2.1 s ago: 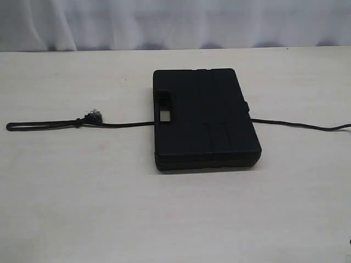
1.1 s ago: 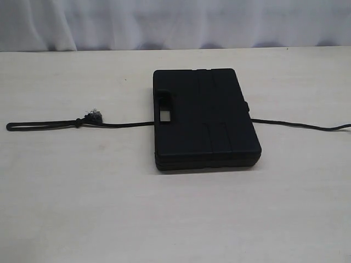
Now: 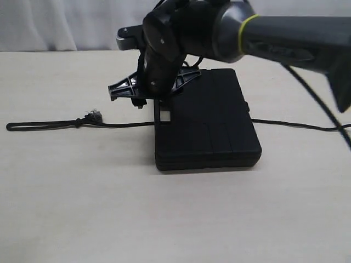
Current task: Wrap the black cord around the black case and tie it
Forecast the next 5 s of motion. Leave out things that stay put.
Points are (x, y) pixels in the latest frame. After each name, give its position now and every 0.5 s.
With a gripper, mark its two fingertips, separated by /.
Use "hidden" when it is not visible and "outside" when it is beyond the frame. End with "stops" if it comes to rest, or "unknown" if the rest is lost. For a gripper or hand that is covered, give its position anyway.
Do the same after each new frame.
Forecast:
black plastic case: (205, 119) (205, 119) (205, 119) (206, 118) (208, 112) (207, 105) (200, 102) (204, 103) (216, 99) (229, 96) (232, 97)
robot's right gripper: (139, 104)/(164, 97) (147, 115)/(169, 109) (147, 120)/(166, 114) (153, 118)/(166, 114) (159, 116)/(167, 114) (164, 76)/(174, 75) (178, 49)/(188, 53) (183, 61)/(191, 67) (203, 60)/(215, 64) (219, 59)/(231, 60) (225, 54)/(237, 55)

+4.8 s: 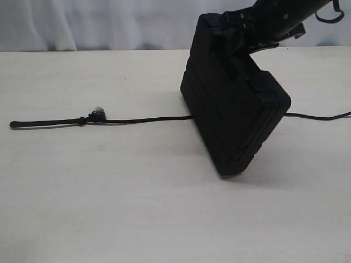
black plastic case: (231, 96) (234, 99) (231, 101) (229, 103) stops
robot's left gripper: outside outside outside outside outside outside outside outside outside outside (30, 107)/(58, 119)

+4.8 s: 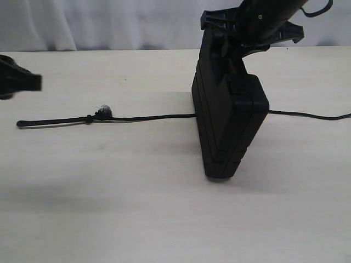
black cord with loop: (167, 116) (167, 116) (167, 116) (176, 118) (187, 121) (192, 122) (192, 123) (204, 120) (213, 104) (215, 95) (218, 96)
robot's left gripper: (5, 72)/(24, 75) (66, 125)/(79, 145) (84, 110)/(94, 131) (94, 103)/(102, 123) (116, 126)/(117, 126) (137, 115)/(152, 122) (135, 128)/(118, 148) (128, 142)/(127, 145) (153, 77)/(154, 80) (150, 54)/(152, 57) (150, 71)/(151, 74)

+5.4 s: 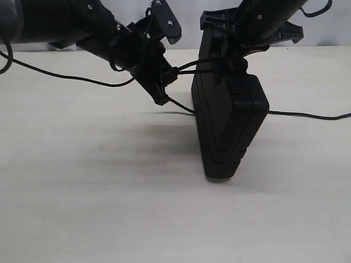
black cord with loop: (219, 96) (215, 96) (216, 95) (215, 90) (214, 85) (214, 92) (215, 94) (209, 107) (198, 136) (198, 138) (195, 133)
robot's left gripper: (172, 76)/(173, 79) (152, 72)/(154, 75) (160, 71)/(161, 74) (164, 64)/(165, 68) (142, 45)/(144, 48) (140, 60)/(141, 63) (144, 70)/(145, 74) (124, 97)/(125, 101) (131, 143)/(134, 164) (176, 147)/(167, 169) (174, 159)/(173, 160)

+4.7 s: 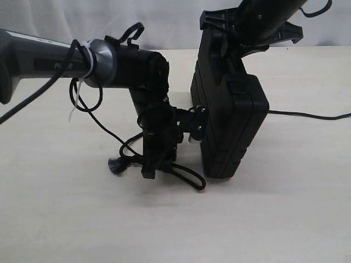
black cord with loop: (198, 138) (193, 130) (194, 129) (195, 129) (195, 130) (197, 125) (203, 107) (208, 95) (210, 94) (213, 95) (218, 97)
robot's left gripper: (172, 161)/(168, 174) (159, 149)/(159, 149) (150, 136)/(151, 137) (151, 130)/(166, 137) (127, 139)/(128, 158) (129, 144)/(129, 147) (130, 101)/(131, 104) (142, 90)/(144, 92) (153, 93)/(155, 95) (156, 93)/(158, 96) (166, 95)/(167, 98)

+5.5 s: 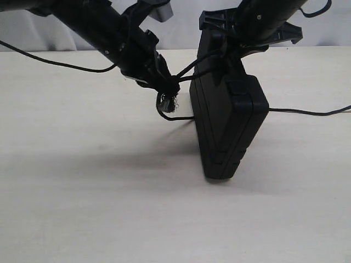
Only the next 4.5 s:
black cord with loop: (225, 96) (230, 91) (233, 88) (236, 87) (237, 87) (237, 88) (236, 88) (235, 89) stops
robot's left gripper: (173, 89)/(175, 91) (187, 72)/(189, 74) (192, 57)/(195, 60) (200, 64)/(202, 67) (204, 58)/(206, 62) (203, 58)/(206, 62) (218, 58)/(220, 61) (216, 48)/(229, 75) (202, 36)/(206, 70) (156, 39)/(164, 68)
robot's right gripper: (221, 56)/(234, 58) (221, 56)/(234, 58) (221, 56)/(234, 58) (222, 57)/(235, 58) (224, 57)/(237, 59) (224, 57)/(237, 59) (220, 56)/(233, 58) (215, 57)/(228, 59) (211, 56)/(224, 59) (211, 56)/(224, 59)

